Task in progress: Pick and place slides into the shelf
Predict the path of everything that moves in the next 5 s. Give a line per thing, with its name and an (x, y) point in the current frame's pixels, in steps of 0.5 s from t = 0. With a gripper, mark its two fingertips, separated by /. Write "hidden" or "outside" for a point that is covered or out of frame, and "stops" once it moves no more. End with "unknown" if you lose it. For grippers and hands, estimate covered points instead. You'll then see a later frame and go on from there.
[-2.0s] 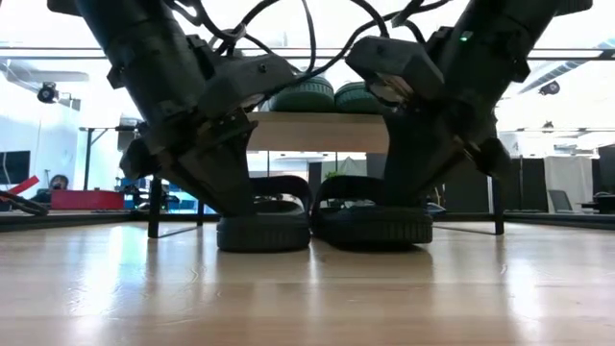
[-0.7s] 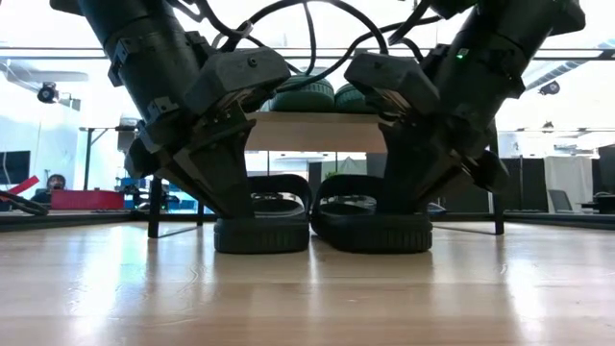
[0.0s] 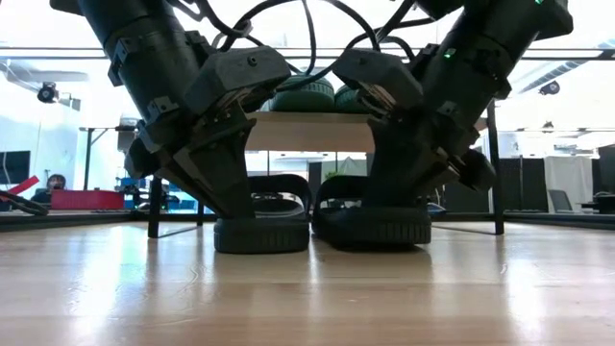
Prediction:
black slide sandal: (262, 216) (262, 216) (261, 216) (263, 214) (263, 213) (263, 213) (272, 213) (272, 213) (272, 213) (272, 213) (281, 213)
robot's left gripper: (244, 205)/(247, 204) (245, 205)/(248, 204) (246, 204)/(249, 203) (252, 193)/(255, 192) (233, 141)/(235, 138) (197, 196)/(199, 195) (232, 194)/(234, 194) (261, 182)/(264, 181) (230, 160)/(233, 158) (206, 213)/(209, 212) (227, 211)/(230, 210)
robot's right gripper: (363, 218)/(363, 218) (384, 211)/(384, 211) (374, 223)/(374, 223) (362, 201)/(362, 201) (361, 190)/(361, 190) (382, 190)/(382, 190) (383, 190)/(383, 190) (386, 194)/(387, 194) (387, 195)/(387, 195) (387, 197)/(387, 197) (392, 203)/(392, 203)

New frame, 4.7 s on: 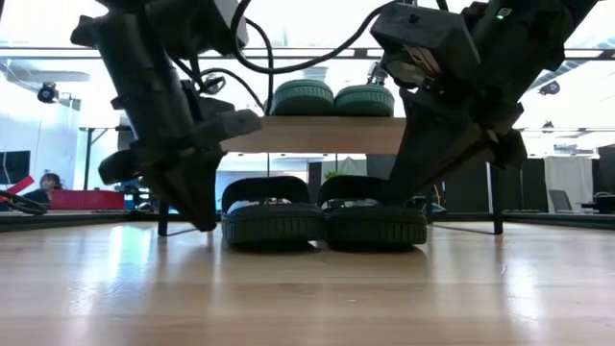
black slide sandal: (272, 213) (286, 213) (295, 213) (295, 213) (295, 213) stops
black slide sandal: (371, 214) (382, 214) (392, 215) (400, 215) (404, 215) (404, 215) (403, 215) (401, 216) (391, 217) (375, 214) (369, 213)
robot's left gripper: (212, 215)/(215, 214) (230, 212)/(233, 211) (221, 207)/(224, 207) (220, 165)/(223, 163) (262, 155)/(265, 150) (304, 213)/(308, 210) (298, 217)/(301, 215) (320, 161)/(323, 158) (310, 98)/(313, 92) (310, 95)/(314, 89) (311, 92)/(314, 87)
robot's right gripper: (389, 199)/(389, 199) (397, 208)/(397, 208) (405, 214)/(405, 214) (436, 217)/(436, 217) (477, 198)/(477, 198) (518, 199)/(518, 199) (512, 207)/(512, 207) (511, 219)/(511, 219) (454, 244)/(454, 244) (401, 240)/(401, 240) (402, 237)/(402, 237)

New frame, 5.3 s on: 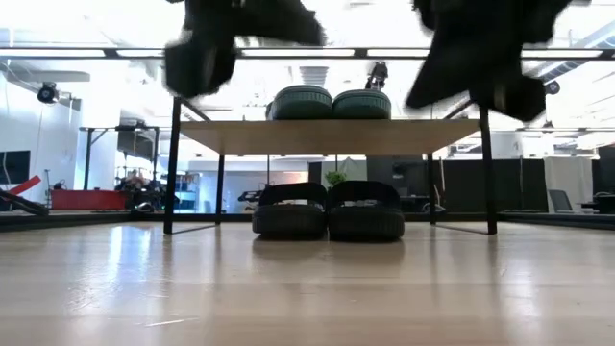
robot's left gripper: (323, 14)/(325, 7) outside (222, 49)/(223, 45) (173, 115)/(174, 113) (146, 127)/(146, 124) (134, 133)/(134, 130) (152, 83)/(152, 80) outside outside outside outside
robot's right gripper: (407, 116)/(407, 116) (441, 3)/(441, 3) (433, 179)/(433, 179) (395, 195)/(395, 195) (376, 224)/(376, 224) (365, 223)/(365, 223) (357, 126)/(357, 126) outside outside outside outside

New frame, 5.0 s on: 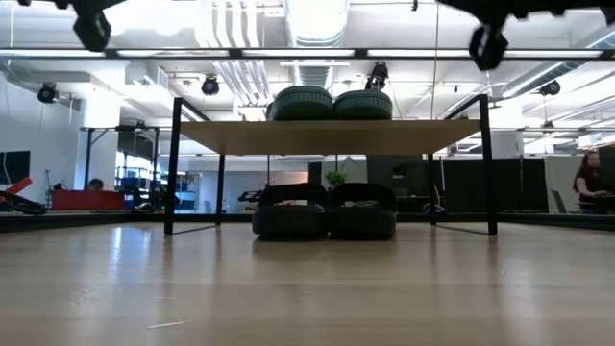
robot's left gripper: outside (115, 13)/(114, 11) (130, 32)/(130, 30) (141, 62)/(140, 60) (144, 83)/(144, 80) (146, 87)/(146, 85) (147, 75)/(147, 72) (143, 69)/(142, 66) (133, 60)/(132, 57) stops
robot's right gripper: outside (466, 38)/(466, 38) (464, 66)/(464, 66) (468, 69)/(468, 69) (472, 90)/(472, 90) (473, 96)/(473, 96) (471, 92)/(471, 92) (485, 76)/(485, 76) (495, 89)/(495, 89) (497, 99)/(497, 99) (498, 85)/(498, 85)

